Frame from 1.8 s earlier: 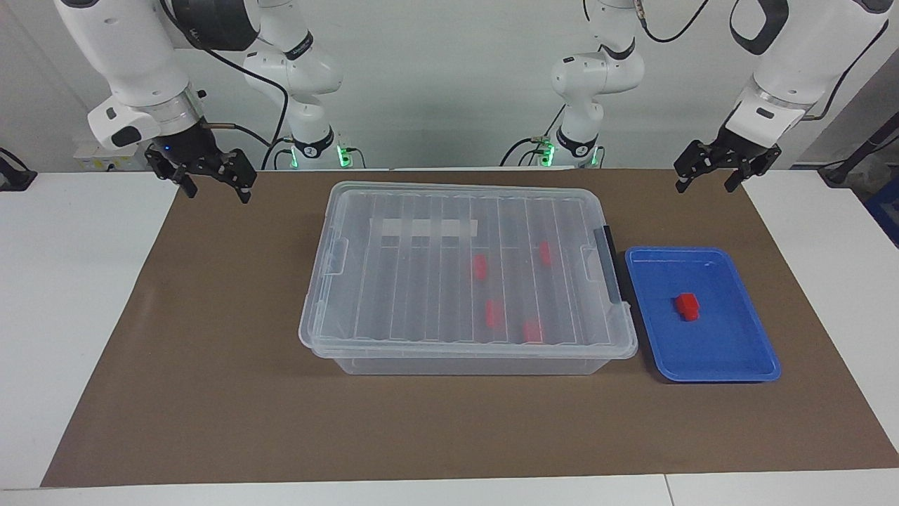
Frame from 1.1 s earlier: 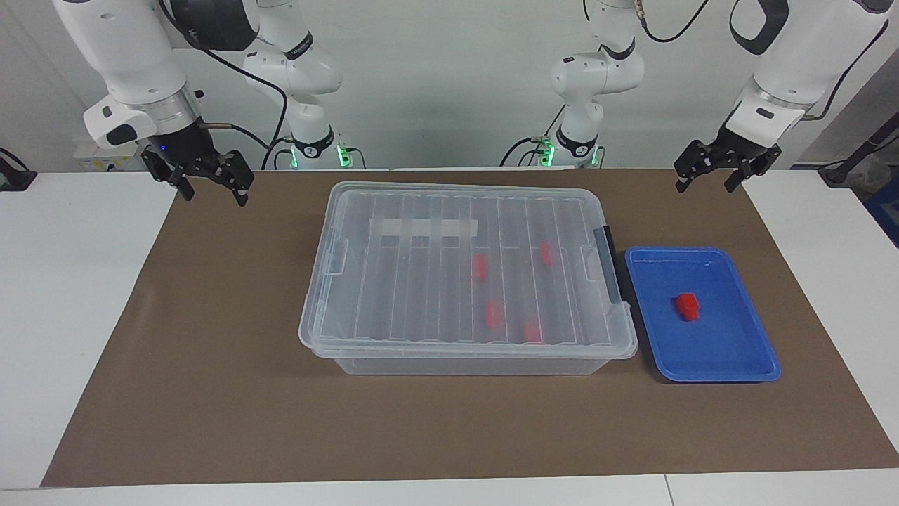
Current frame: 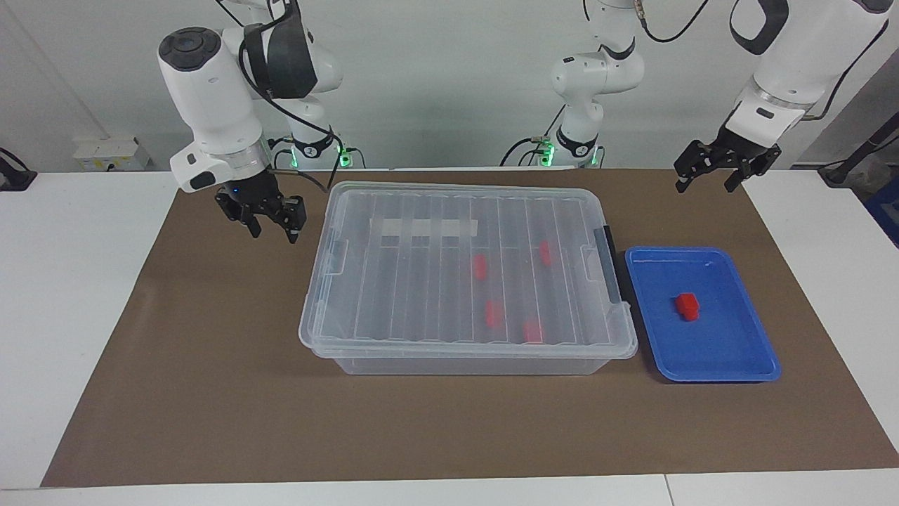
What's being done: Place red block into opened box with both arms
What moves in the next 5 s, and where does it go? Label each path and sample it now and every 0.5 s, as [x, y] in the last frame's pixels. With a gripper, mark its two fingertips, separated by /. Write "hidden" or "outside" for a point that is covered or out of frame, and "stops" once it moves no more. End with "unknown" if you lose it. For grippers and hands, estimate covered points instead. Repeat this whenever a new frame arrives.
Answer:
clear plastic lid: [466, 264] [466, 264] [466, 264] [462, 264] [453, 264] [414, 264] [388, 264] [366, 264] [352, 264] [345, 264] [343, 263]
robot's left gripper: [683, 188]/[729, 187] [681, 187]/[727, 186] [684, 189]/[730, 187] [690, 206]/[734, 204] [693, 210]/[737, 207] [702, 238]/[744, 236] [692, 272]/[733, 271] [679, 296]/[718, 295] [668, 307]/[705, 306] [678, 309]/[693, 308] [685, 299]/[699, 299]
robot's right gripper: [257, 234]/[294, 239] [288, 247]/[326, 251] [298, 246]/[334, 249] [295, 245]/[331, 248] [276, 248]/[312, 251] [237, 252]/[273, 254] [211, 252]/[249, 253] [189, 252]/[228, 252] [176, 251]/[214, 250] [167, 249]/[205, 249] [161, 240]/[208, 242]

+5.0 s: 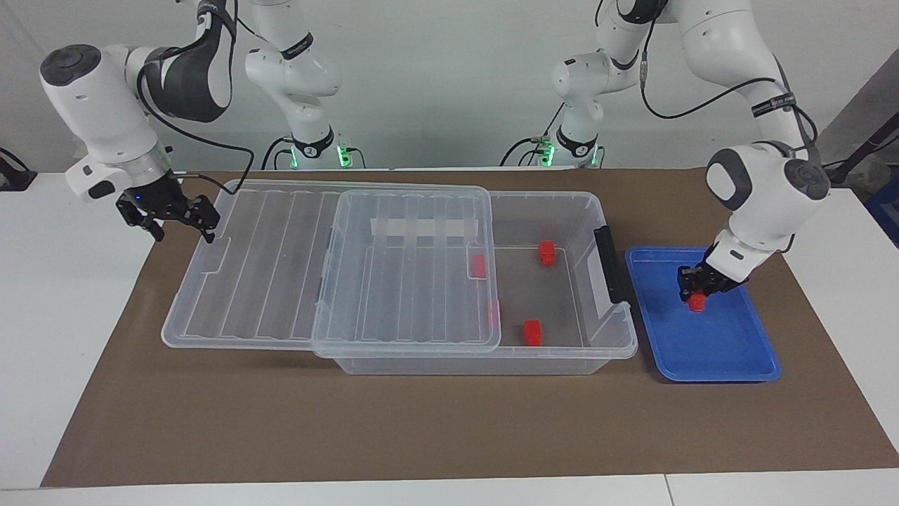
red block: [695, 299] [667, 270] [609, 260] [548, 280] [542, 289] [540, 298] stops
robot's left gripper: [686, 298]/[701, 298] [660, 269]/[675, 266] [587, 257]/[602, 253] [538, 281]/[552, 279] [532, 291]/[546, 289] [531, 303]/[544, 301] [531, 305]/[544, 303] [532, 304]/[546, 303] [526, 305]/[559, 301] [541, 288]/[577, 281] [599, 233]/[645, 224]
robot's right gripper: [162, 238]/[209, 240] [172, 202]/[221, 208] [164, 182]/[214, 189] [176, 185]/[225, 193] [179, 187]/[228, 195] [181, 188]/[229, 196] [181, 190]/[228, 198] [183, 217]/[195, 220] [172, 242]/[173, 242] [179, 254]/[179, 254] [185, 256]/[185, 256]

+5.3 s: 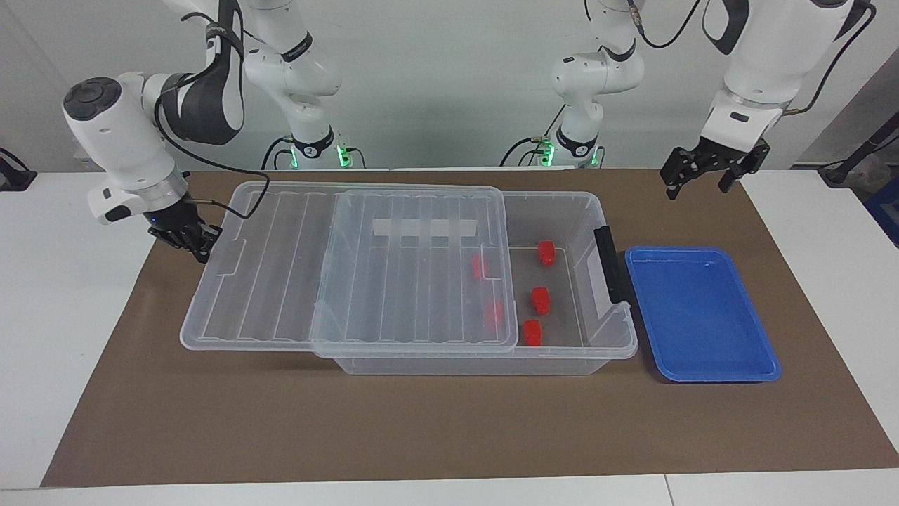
clear plastic lid: [358, 263] [393, 264] [423, 264] [446, 264] [461, 264] stops
robot's left gripper: [673, 196]/[722, 188] [686, 190]/[734, 185] [685, 188]/[733, 183] [664, 187]/[713, 185] [633, 184]/[683, 186] [637, 184]/[687, 185] [638, 184]/[687, 185] [643, 185]/[693, 185] stops
robot's right gripper: [204, 259]/[204, 259] [244, 260]/[245, 261] [283, 258]/[283, 258] [303, 255]/[304, 255] [309, 254]/[309, 254] [299, 246]/[300, 246] [239, 223]/[268, 226] [193, 193]/[243, 200] [191, 192]/[240, 200] [195, 186]/[244, 194] [197, 187]/[246, 194]

